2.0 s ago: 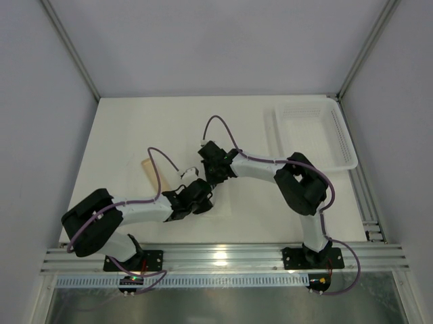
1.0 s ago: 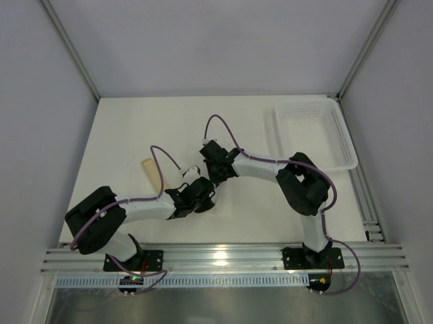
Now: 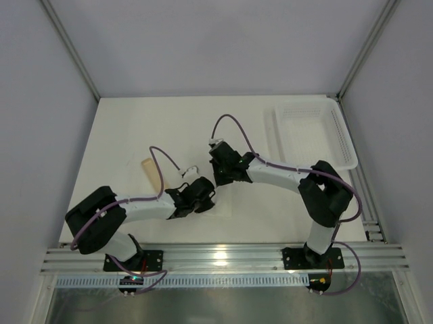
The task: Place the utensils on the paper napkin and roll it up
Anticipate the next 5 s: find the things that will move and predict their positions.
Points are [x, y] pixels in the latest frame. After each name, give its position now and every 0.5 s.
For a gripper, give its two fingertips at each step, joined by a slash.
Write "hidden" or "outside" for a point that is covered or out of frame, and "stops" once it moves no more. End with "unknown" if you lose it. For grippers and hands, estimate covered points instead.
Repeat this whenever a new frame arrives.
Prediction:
robot's left gripper: [212, 204]/[212, 204] [212, 204]/[212, 204] [212, 204]/[212, 204] [208, 206]/[208, 206] [192, 205]/[197, 203] [171, 196]/[183, 192] [175, 195]/[186, 191] [191, 198]/[197, 196] [200, 196]/[200, 196] stops
robot's right gripper: [217, 182]/[217, 182] [217, 195]/[217, 195] [216, 198]/[216, 198] [214, 197]/[214, 197] [213, 197]/[213, 197] [213, 196]/[213, 196] stops

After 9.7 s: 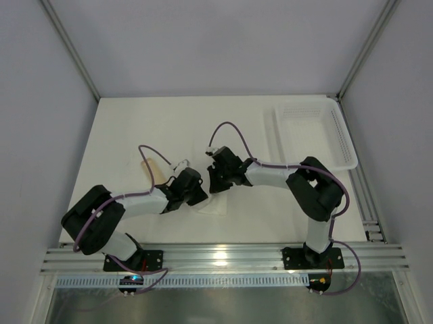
robot's right gripper: [211, 191]/[211, 191] [215, 183]/[220, 182] [216, 186]/[236, 183] [216, 194]/[235, 191] [213, 193]/[234, 190] [211, 190]/[232, 188] [217, 190]/[236, 189] [215, 191]/[215, 191] [210, 199]/[210, 199] stops

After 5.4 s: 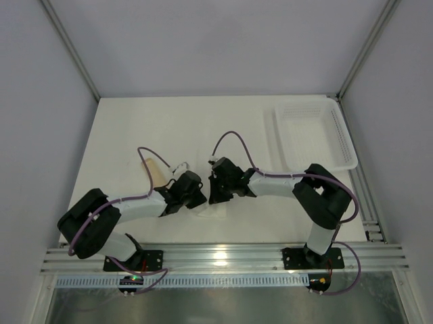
robot's left gripper: [206, 199]/[206, 199] [203, 199]/[205, 198] [181, 196]/[190, 192] [173, 203]/[183, 198] [176, 203]/[185, 198] [176, 199]/[185, 196] [179, 196]/[184, 194] [183, 194]/[183, 194] [190, 190]/[190, 190] [197, 184]/[197, 184] [197, 186]/[197, 186]

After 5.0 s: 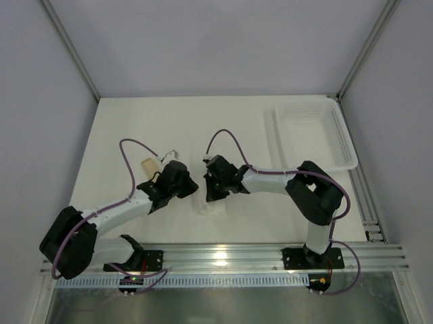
robot's left gripper: [197, 186]/[197, 186] [196, 188]/[196, 188] [196, 188]/[196, 188] [196, 187]/[196, 187] [196, 188]/[196, 188] [197, 188]/[197, 188] [198, 187]/[198, 187] [198, 187]/[198, 187] [199, 185]/[199, 185] [200, 185]/[200, 185] [207, 180]/[207, 180]
robot's right gripper: [208, 200]/[208, 200] [210, 198]/[210, 198] [210, 193]/[210, 193] [216, 187]/[233, 183] [215, 195]/[234, 190] [213, 195]/[231, 190] [215, 194]/[232, 190] [216, 194]/[216, 194] [212, 197]/[212, 197] stops

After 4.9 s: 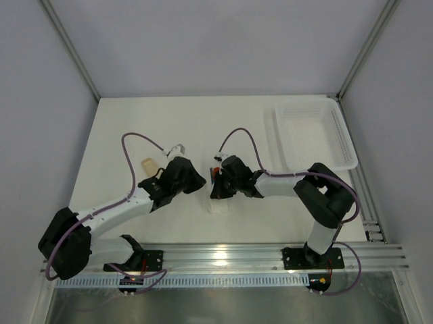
robot's right gripper: [212, 196]/[212, 196] [211, 196]/[211, 196] [210, 196]/[210, 196] [213, 196]/[213, 196] [219, 194]/[219, 194] [220, 193]/[227, 192] [222, 196]/[222, 196] [216, 196]/[216, 196] stops

